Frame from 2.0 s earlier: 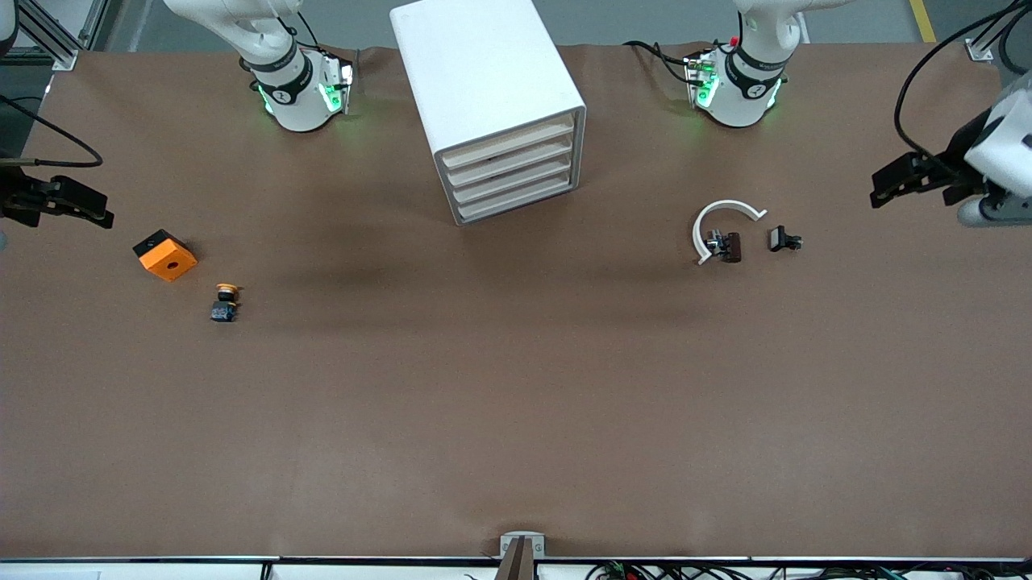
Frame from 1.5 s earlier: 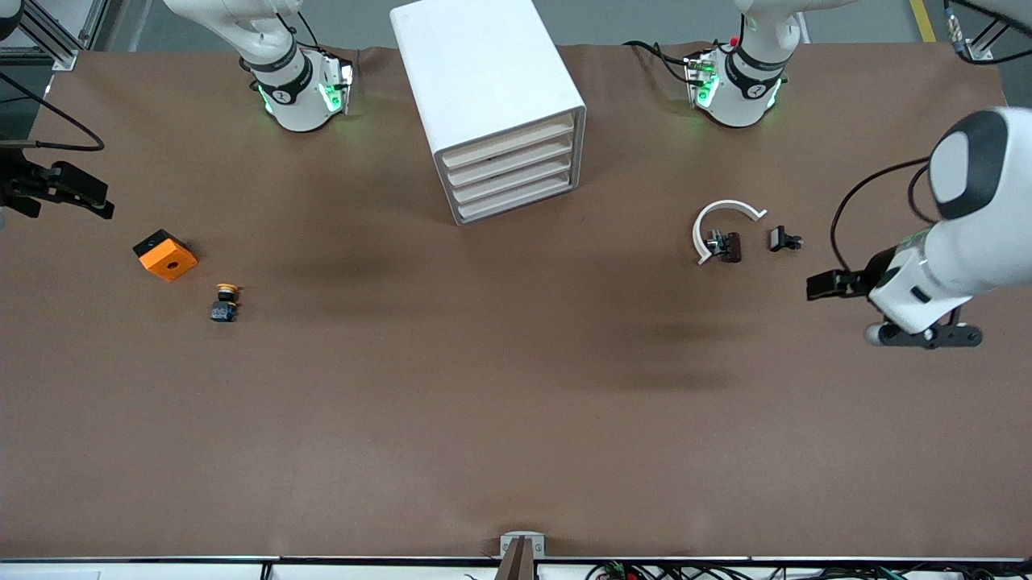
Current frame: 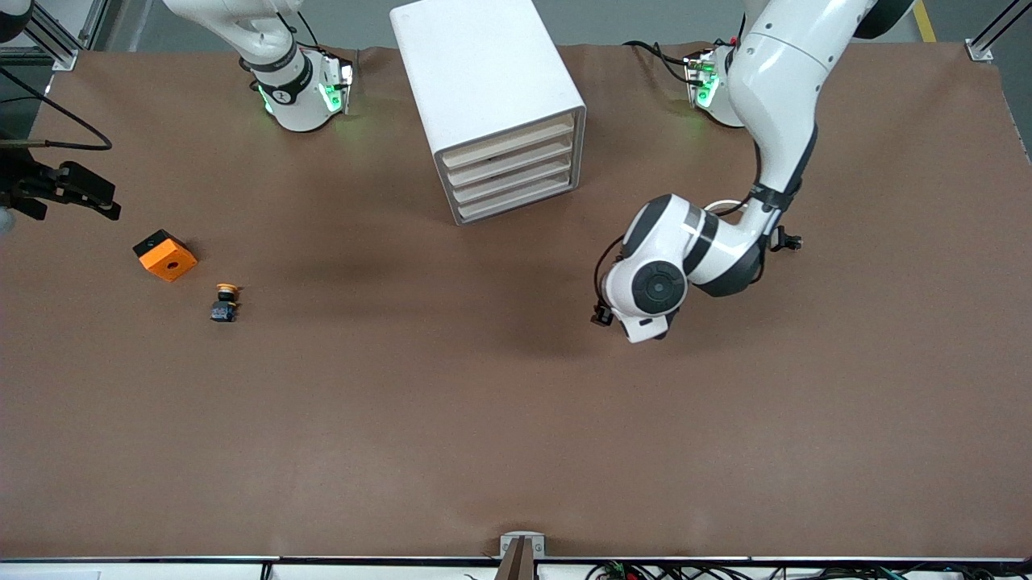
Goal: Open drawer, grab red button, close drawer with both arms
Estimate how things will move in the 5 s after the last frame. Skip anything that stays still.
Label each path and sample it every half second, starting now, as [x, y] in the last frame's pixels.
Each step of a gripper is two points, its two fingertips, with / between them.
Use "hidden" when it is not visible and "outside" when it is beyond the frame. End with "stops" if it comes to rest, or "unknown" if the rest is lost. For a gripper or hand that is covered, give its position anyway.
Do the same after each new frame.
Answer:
white drawer: [492, 111] [492, 111] [492, 111] [492, 111] [492, 111] [492, 111] [494, 118] [500, 136] [508, 159] [511, 168] [511, 168]
red push button: hidden hidden hidden hidden hidden hidden [501, 153] [506, 166] [515, 189] [518, 197] [518, 197]
robot's left gripper: [598, 306]/[614, 266] [549, 265]/[553, 224] [531, 224]/[533, 184] [521, 199]/[521, 174] [519, 183]/[517, 164] [513, 170]/[511, 156] [513, 168]/[512, 163] [524, 201]/[524, 196] [532, 226]/[531, 218] [560, 282]/[554, 245] [622, 332]/[624, 280]
robot's right gripper: [48, 214]/[116, 214] [47, 214]/[116, 214] [47, 214]/[116, 214] [46, 214]/[114, 214] [45, 214]/[114, 214] [60, 215]/[129, 213] [69, 219]/[137, 216] [89, 230]/[156, 227] [200, 203]/[263, 211] [349, 177]/[399, 202] [450, 177]/[491, 208]

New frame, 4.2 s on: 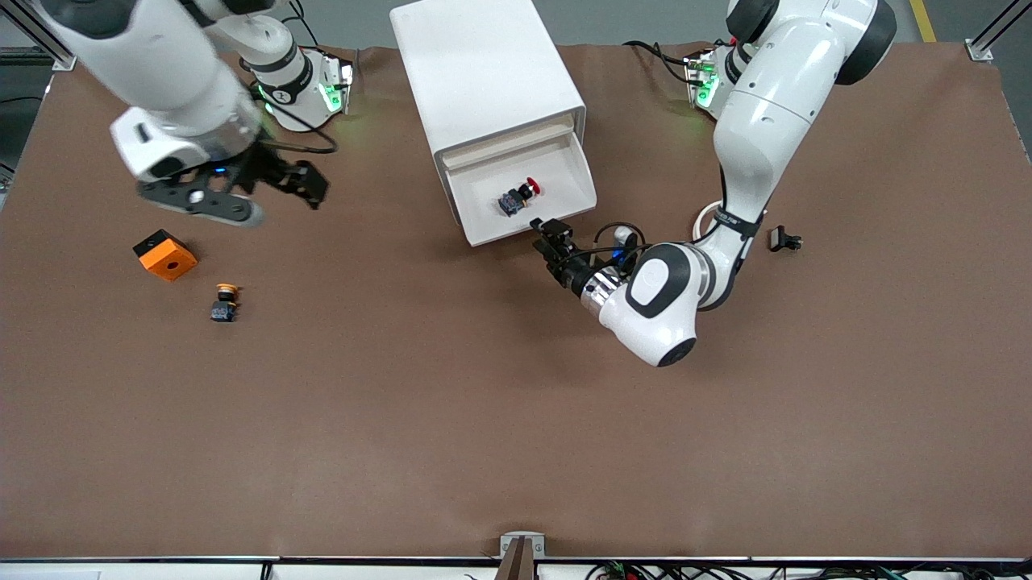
red push button: [518, 197] [518, 197] [518, 197] [518, 197] [518, 197] [518, 197] [518, 197] [518, 197] [515, 197] [486, 199] [406, 210]
robot's left gripper: [535, 240]/[532, 222] [583, 303]/[576, 262] [657, 348]/[664, 294] [701, 365]/[723, 319] [679, 361]/[712, 325] [641, 321]/[678, 294] [608, 268]/[648, 247] [597, 246]/[637, 228] [584, 245]/[623, 230] [571, 236]/[610, 223] [547, 216]/[587, 203]
robot's right gripper: [253, 189]/[313, 203] [392, 177]/[437, 207] [464, 183]/[504, 211] [496, 187]/[536, 211] [491, 184]/[532, 205] [494, 182]/[533, 204] [494, 186]/[532, 207] [504, 193]/[524, 204] [502, 196]/[522, 207] [473, 196]/[494, 210] [390, 215]/[417, 221]

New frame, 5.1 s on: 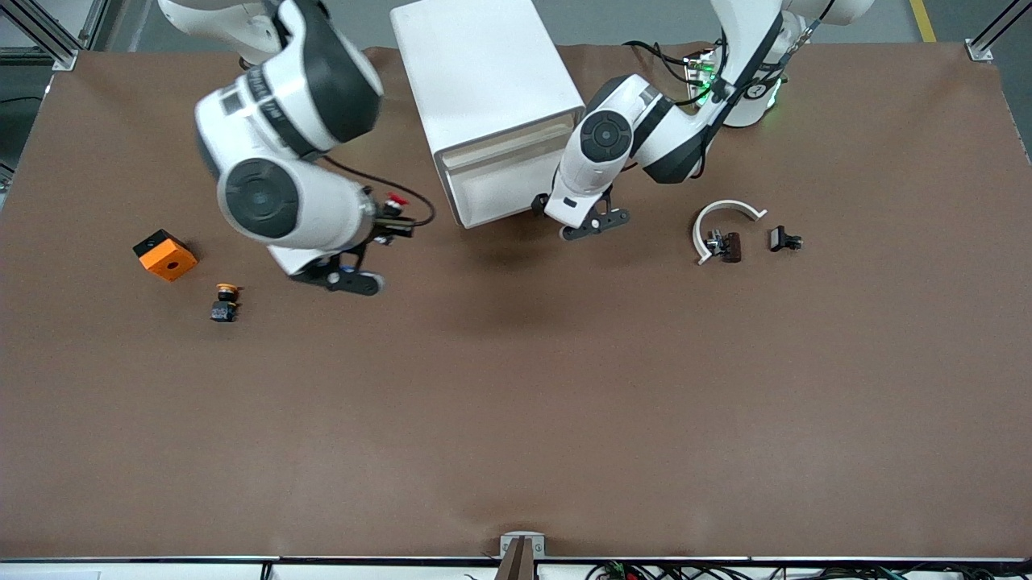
white drawer: [505, 150] [496, 126] [493, 116] stops
red push button: [390, 213] [305, 250] [263, 297] stops
robot's left gripper: [545, 213]/[584, 200] [527, 184]/[566, 173] [527, 175]/[566, 163] [521, 196]/[561, 181] [599, 299]/[637, 276] [718, 355]/[754, 328] [816, 330]/[865, 305] [883, 258]/[945, 237] [891, 189]/[962, 177] [876, 167]/[947, 160] [863, 166]/[933, 162]
robot's right gripper: [372, 221]/[399, 225] [288, 264]/[315, 262] [247, 308]/[271, 304] [238, 313]/[260, 310] [242, 308]/[263, 304] [243, 306]/[264, 301] [229, 302]/[270, 293] [188, 282]/[237, 275] [109, 230]/[168, 225] [41, 212]/[110, 207] [37, 206]/[107, 202]

